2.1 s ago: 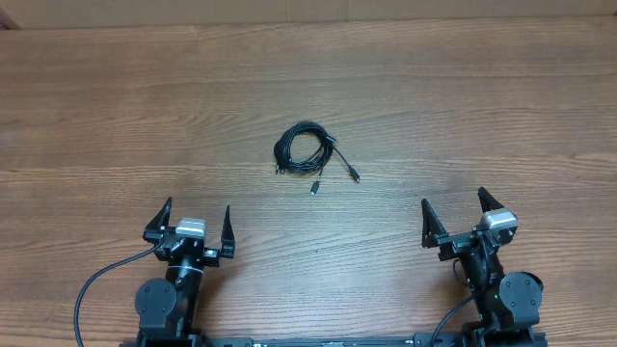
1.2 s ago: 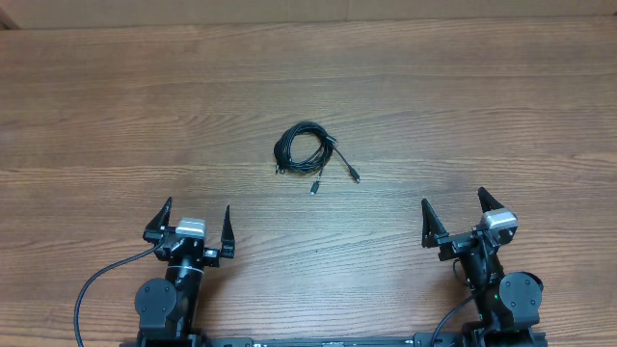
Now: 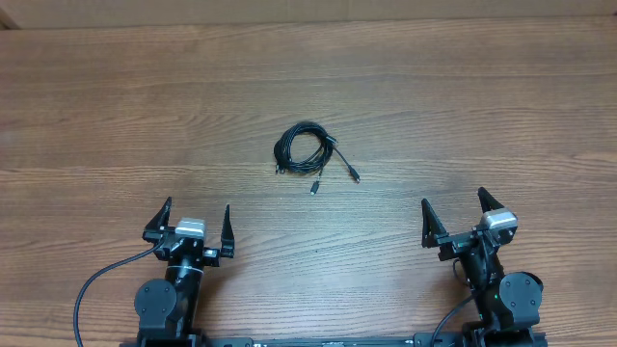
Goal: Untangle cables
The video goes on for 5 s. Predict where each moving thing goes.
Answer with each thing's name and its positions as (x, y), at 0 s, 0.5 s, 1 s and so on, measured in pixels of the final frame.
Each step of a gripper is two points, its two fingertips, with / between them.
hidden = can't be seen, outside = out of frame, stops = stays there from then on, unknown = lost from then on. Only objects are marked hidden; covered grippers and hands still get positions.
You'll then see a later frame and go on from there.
black cable with white tag: (305, 149) (305, 149) (305, 149) (305, 149) (305, 149) (305, 149) (304, 149) (303, 148) (303, 147) (326, 130) (347, 120)
long black cable with silver plug: (307, 150) (307, 150) (307, 150) (307, 150) (307, 150) (307, 150) (306, 150) (305, 149) (305, 148) (328, 131) (349, 123)
plain black USB cable: (308, 152) (308, 152) (308, 152) (308, 152) (308, 152) (308, 152) (308, 151) (307, 150) (307, 149) (331, 134) (351, 126)
robot's left gripper: (173, 199)/(226, 207) (170, 198)/(224, 205) (167, 184)/(223, 193) (180, 126)/(232, 138) (225, 114)/(258, 117) (260, 146)/(281, 142) (266, 148)/(281, 143) (272, 150)/(284, 147) (277, 152)/(279, 152) (304, 110)/(304, 110) (326, 109)/(326, 109)
robot's right gripper: (427, 201)/(477, 189) (422, 208)/(470, 196) (427, 206)/(477, 193) (431, 163)/(483, 155) (418, 126)/(461, 123) (416, 126)/(448, 127) (414, 126)/(443, 128) (411, 127)/(440, 129) (411, 127)/(440, 129) (402, 113)/(426, 118) (363, 111)/(382, 119)

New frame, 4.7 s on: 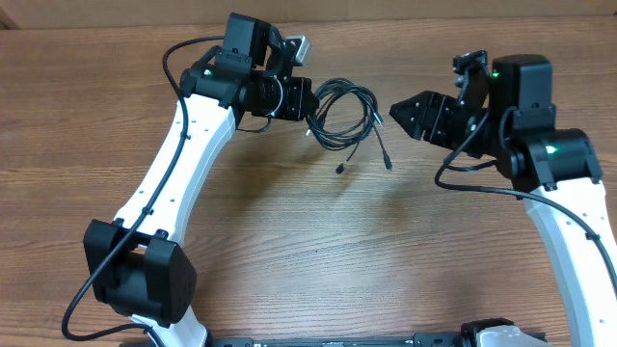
black cable with white tag: (342, 116) (350, 124) (353, 121) (353, 108) (351, 100) (347, 108) (346, 128) (358, 149) (376, 173) (394, 180) (414, 190)
long black cable with silver plug: (344, 118) (352, 126) (355, 124) (355, 110) (353, 102) (349, 110) (350, 129) (359, 151) (377, 175) (395, 183) (416, 192)
plain black USB cable: (347, 120) (354, 129) (356, 126) (355, 112) (353, 104) (350, 112) (352, 132) (362, 154) (378, 178) (395, 185) (415, 194)
robot's left gripper: (318, 104)/(318, 104) (328, 110)/(328, 110) (340, 111)/(341, 111) (346, 104)/(346, 104) (351, 93)/(351, 92) (328, 96)/(328, 96) (301, 127)/(301, 127) (286, 130)/(314, 137) (318, 132)/(342, 137) (369, 137)/(389, 150) (396, 149)/(419, 155)
robot's right gripper: (391, 112)/(413, 119) (351, 115)/(369, 123) (343, 106)/(359, 115) (342, 92)/(353, 99) (339, 79)/(349, 86) (364, 106)/(364, 106) (376, 107)/(376, 107) (388, 118)/(388, 118) (382, 121)/(382, 121) (412, 133)/(412, 133) (417, 133)/(417, 133)

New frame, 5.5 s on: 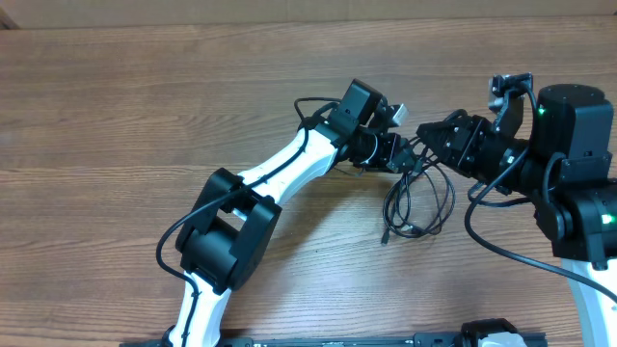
black cable with white tag: (416, 197) (407, 191) (355, 139) (336, 123) (345, 125) (345, 123) (343, 121) (334, 124) (335, 142) (341, 153) (343, 153)
long black cable with silver plug: (418, 199) (410, 193) (382, 145) (355, 136) (357, 141) (356, 141) (353, 138) (350, 140) (347, 152) (342, 160) (337, 164)
plain black USB cable: (417, 200) (410, 195) (389, 147) (362, 140) (360, 146) (359, 146) (355, 142) (337, 137) (315, 150) (310, 161) (312, 163)
robot's left gripper: (403, 165)/(419, 166) (413, 167)/(414, 167) (347, 111)/(347, 111) (336, 100)/(336, 100) (352, 100)/(352, 100) (353, 95)/(354, 95) (350, 86)/(350, 86) (305, 64)/(305, 64) (235, 111)/(235, 111) (228, 118)/(246, 114) (309, 116)/(327, 122)
robot's right gripper: (422, 132)/(422, 132) (423, 131)/(423, 131) (454, 137)/(454, 137) (419, 125)/(437, 135) (392, 125)/(413, 136) (362, 129)/(383, 139) (352, 134)/(362, 140) (376, 149)/(376, 149) (384, 135)/(384, 135) (369, 130)/(369, 130) (359, 121)/(359, 121)

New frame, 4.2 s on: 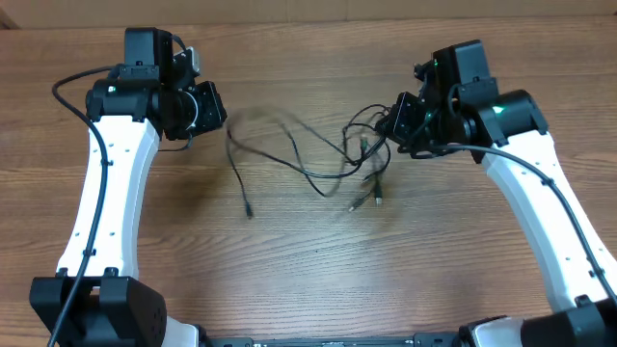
black cable with white tag: (339, 152) (341, 153) (343, 154) (344, 150) (336, 127) (328, 117) (323, 123) (320, 124) (309, 122) (298, 119) (289, 120)
long black cable with silver plug: (345, 158) (340, 162) (335, 165) (332, 164) (333, 146) (331, 140) (329, 147) (332, 150) (339, 154) (345, 158) (348, 161)
plain black USB cable: (308, 160) (311, 162) (313, 164) (313, 164) (309, 156) (304, 153) (300, 156) (312, 153) (340, 144) (369, 136) (387, 132)
robot's left gripper: (216, 118)/(225, 114) (263, 112)/(282, 112) (328, 119)/(344, 127) (342, 117)/(358, 121) (341, 116)/(342, 116) (335, 82)/(335, 82) (334, 84)/(334, 84) (337, 86)/(337, 86) (285, 67)/(285, 67) (257, 81)/(258, 81) (246, 88)/(247, 88)
robot's right gripper: (380, 129)/(380, 129) (360, 132)/(360, 132) (359, 121)/(359, 121) (356, 120)/(356, 120) (401, 131)/(406, 134) (371, 116)/(402, 124) (354, 111)/(380, 111) (351, 102)/(358, 102) (413, 130)/(413, 130) (447, 137)/(447, 137) (485, 139)/(485, 139)

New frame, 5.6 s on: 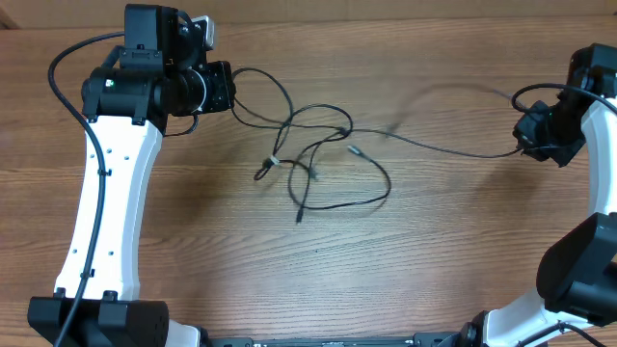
black cable with white tag: (264, 121) (269, 122) (273, 121) (277, 120) (275, 118) (253, 108) (255, 104) (248, 99) (242, 94) (216, 98) (129, 130)
long black cable with silver plug: (332, 162) (326, 168) (326, 167) (326, 167) (332, 162) (364, 141) (422, 129) (423, 150) (424, 172) (419, 188) (398, 185)
plain black USB cable: (409, 141) (411, 164) (411, 164) (411, 164) (413, 163) (426, 159) (436, 158) stops
robot's left gripper: (232, 89)/(233, 89) (259, 86)/(259, 86) (283, 90)/(283, 90) (285, 93)/(285, 93) (258, 89)/(258, 89) (224, 88)/(224, 88) (213, 91)/(213, 91) (201, 88)/(201, 88) (205, 80)/(205, 80) (190, 64)/(191, 64) (91, 94)/(92, 94)
robot's right gripper: (520, 147)/(522, 149) (442, 117)/(470, 131) (357, 120)/(385, 107) (331, 135)/(346, 115) (366, 124)/(366, 124) (416, 88)/(416, 88) (504, 66)/(504, 66) (547, 87)/(547, 87) (517, 101)/(517, 101) (461, 90)/(493, 112) (458, 89)/(494, 114)

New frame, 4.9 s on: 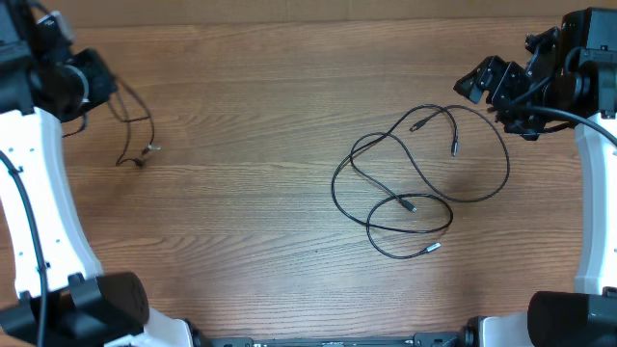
black cable with white tag: (132, 125) (115, 148) (99, 171) (89, 185) stops
long black cable with silver plug: (398, 185) (398, 185) (398, 185) (398, 185) (398, 185) (397, 185) (384, 177) (324, 139) (217, 110) (111, 82) (117, 116)
plain black USB cable: (434, 160) (434, 160) (434, 160) (434, 160) (434, 160) (434, 160) (432, 160) (425, 158) (417, 157) (409, 156) (409, 156)
robot's left gripper: (107, 84)/(107, 84) (37, 139)/(48, 125) (113, 91)/(129, 80) (290, 116)/(313, 122) (331, 152)/(351, 158) (340, 175)/(354, 179) (334, 149)/(334, 149) (301, 28)/(301, 28) outside outside outside

